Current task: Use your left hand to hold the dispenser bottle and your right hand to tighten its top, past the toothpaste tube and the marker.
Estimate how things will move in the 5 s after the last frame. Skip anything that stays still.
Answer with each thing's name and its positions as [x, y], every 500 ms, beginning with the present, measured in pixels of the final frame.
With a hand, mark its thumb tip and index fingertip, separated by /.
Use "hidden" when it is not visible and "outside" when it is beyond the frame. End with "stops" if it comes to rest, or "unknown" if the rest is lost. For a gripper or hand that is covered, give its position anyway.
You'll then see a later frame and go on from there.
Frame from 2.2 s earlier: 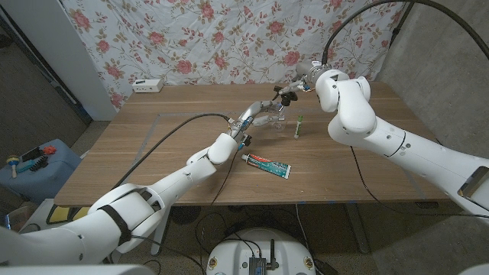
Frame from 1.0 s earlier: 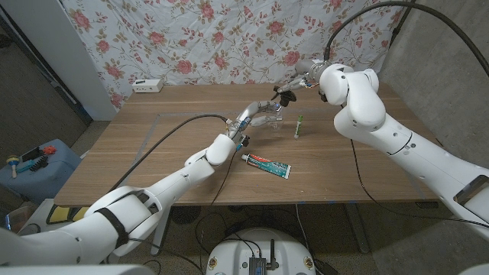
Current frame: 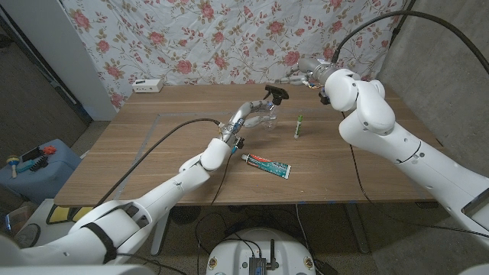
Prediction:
clear spray bottle with black trigger top: [274, 106] [267, 105] [261, 104] [258, 104] [256, 104] [254, 104] [254, 106] [254, 108] [254, 110] [254, 113] [253, 116]
left robot hand: [276, 118]/[274, 105] [269, 116]/[267, 104] [265, 114]/[261, 103] [263, 113]/[259, 103] [261, 113]/[257, 103] [259, 113]/[255, 104] [258, 115]/[254, 106] [258, 116]/[254, 107] [258, 118]/[254, 110] [258, 121]/[254, 112] [257, 123]/[253, 114]
right robot hand: [275, 81]/[286, 75] [274, 77]/[285, 73] [277, 75]/[286, 73] [281, 74]/[287, 74] [286, 73]/[288, 76] [291, 72]/[290, 81] [296, 72]/[296, 91] [304, 75]/[298, 93] [312, 78]/[301, 96] [315, 80]/[303, 98] [316, 82]/[303, 99]

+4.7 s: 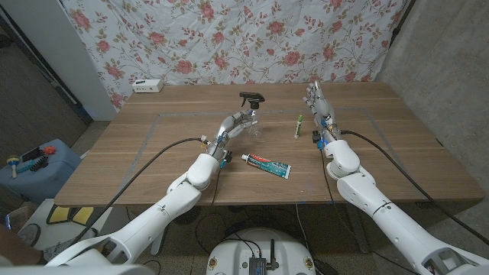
clear spray bottle with black trigger top: [254, 114] [253, 117] [252, 120] [252, 122] [251, 123] [250, 124] [248, 125] [247, 125] [247, 126] [251, 132] [251, 132]
left robot hand: [258, 121]/[254, 113] [257, 124]/[253, 115] [256, 127]/[252, 118] [255, 129]/[252, 120] [255, 131]/[251, 121] [254, 132]/[250, 122] [253, 132]/[248, 123] [251, 132]/[247, 122] [247, 132]/[245, 119] [243, 131]/[243, 117] [241, 124]/[239, 113]
right robot hand: [316, 81]/[303, 99] [316, 83]/[303, 99] [316, 84]/[303, 100] [317, 86]/[303, 101] [317, 87]/[302, 102] [317, 88]/[302, 104] [316, 89]/[302, 105] stops

